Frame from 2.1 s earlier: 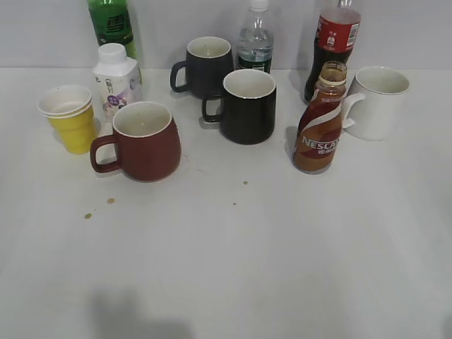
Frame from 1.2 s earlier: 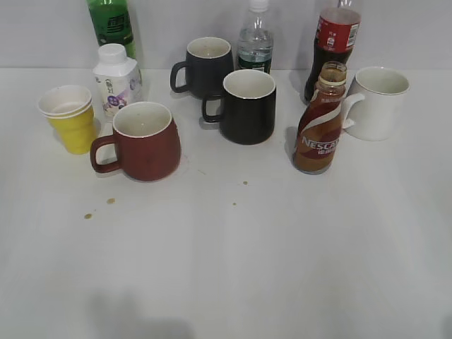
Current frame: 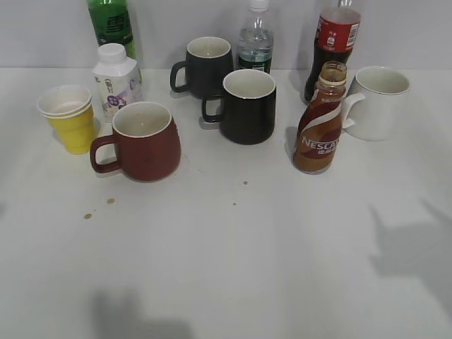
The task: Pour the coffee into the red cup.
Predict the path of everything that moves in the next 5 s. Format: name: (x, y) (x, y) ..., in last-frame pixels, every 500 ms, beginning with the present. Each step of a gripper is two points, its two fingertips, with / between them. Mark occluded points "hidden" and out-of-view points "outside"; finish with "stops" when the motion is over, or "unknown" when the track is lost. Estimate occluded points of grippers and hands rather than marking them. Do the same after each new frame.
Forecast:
red mug: (143, 141) (143, 141) (143, 141) (143, 141) (144, 141) (150, 139) (165, 135) (170, 134) (173, 135) (167, 143) (165, 147)
robot's left gripper: outside (19, 150)/(36, 149) (47, 158)/(66, 161) (72, 156)/(95, 163) (82, 147)/(105, 151) (100, 138)/(118, 141) (124, 135)/(139, 138) (127, 120)/(141, 125) (143, 123)/(147, 124) (135, 124)/(138, 125) (131, 123)/(134, 124)
robot's right gripper: outside (406, 110)/(450, 101) (371, 90)/(412, 81) (367, 88)/(407, 79) (367, 88)/(407, 79) (367, 87)/(407, 78) (367, 87)/(407, 77) (366, 85)/(407, 75) (363, 86)/(403, 74) (327, 138)/(367, 122) (300, 161)/(338, 146)

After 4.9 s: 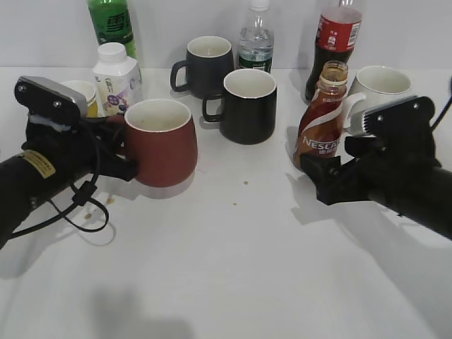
red mug: (158, 143) (185, 161) (200, 172) (206, 173) (214, 153) (225, 148) (229, 152) (227, 161) (227, 169) (227, 178) (227, 185)
Nescafe coffee bottle: (320, 121) (316, 118) (316, 112) (312, 65) (288, 46) (275, 61) (273, 67) (273, 72) (272, 75) (271, 78) (271, 81)
robot's left gripper: (126, 121)/(130, 123) (155, 134)/(158, 136) (173, 143)/(176, 145) (179, 140)/(182, 142) (185, 121)/(188, 123) (200, 112)/(203, 114) (204, 115)/(207, 117) (204, 124)/(206, 127) (208, 128)/(210, 131) (210, 133)/(212, 136) (208, 139)/(210, 142)
robot's right gripper: (304, 160)/(343, 145) (292, 148)/(329, 137) (286, 145)/(314, 136) (288, 96)/(318, 73) (267, 69)/(289, 33) (266, 83)/(278, 41) (269, 83)/(275, 40) (271, 83)/(273, 41) (273, 82)/(271, 40) stops

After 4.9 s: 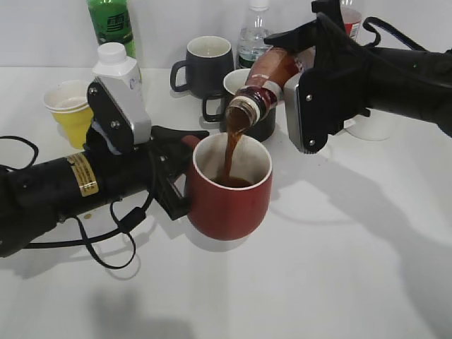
red mug: (227, 185) (226, 186) (226, 187) (226, 187) (226, 187) (225, 175) (202, 152) (165, 133) (140, 121) (153, 127) (156, 133)
Nescafe coffee bottle: (270, 81) (271, 81) (271, 81) (271, 79) (271, 77) (271, 72) (275, 47) (297, 40) (321, 45) (331, 60) (331, 60)
robot's left gripper: (208, 139)/(210, 142) (207, 140)/(210, 143) (207, 140)/(210, 143) (207, 140)/(210, 143) (207, 140)/(210, 143) (207, 133)/(210, 136) (185, 117)/(188, 120) (121, 100)/(125, 101) (94, 112)/(98, 113) (116, 111)/(120, 112) (117, 115)/(125, 116)
robot's right gripper: (275, 81)/(270, 41) (275, 78)/(268, 38) (274, 77)/(267, 38) (275, 76)/(267, 37) (275, 73)/(269, 34) (274, 76)/(272, 35) (267, 77)/(280, 35) (269, 42)/(299, 15) (292, 86)/(324, 73) (297, 101)/(329, 90) (297, 101)/(329, 90)

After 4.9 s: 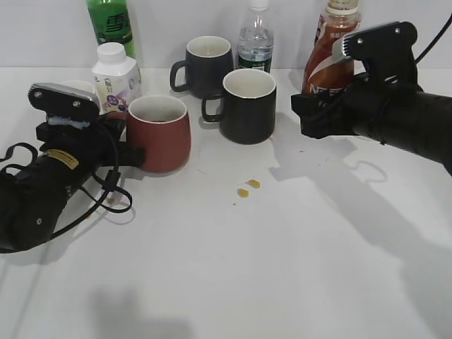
Nescafe coffee bottle: (331, 60) (331, 61) (322, 84) (313, 106) (312, 113) stops
robot's left gripper: (118, 118)/(123, 119) (114, 121)/(127, 123) (118, 127)/(133, 131) (108, 131)/(124, 134) (103, 136)/(120, 140) (86, 152)/(104, 156) outside outside outside outside outside
robot's right gripper: (297, 101)/(329, 90) (297, 101)/(329, 90) (291, 124)/(321, 114) (286, 137)/(314, 127) (286, 143)/(317, 132) (309, 172)/(344, 162) (376, 208)/(420, 196) outside outside outside outside

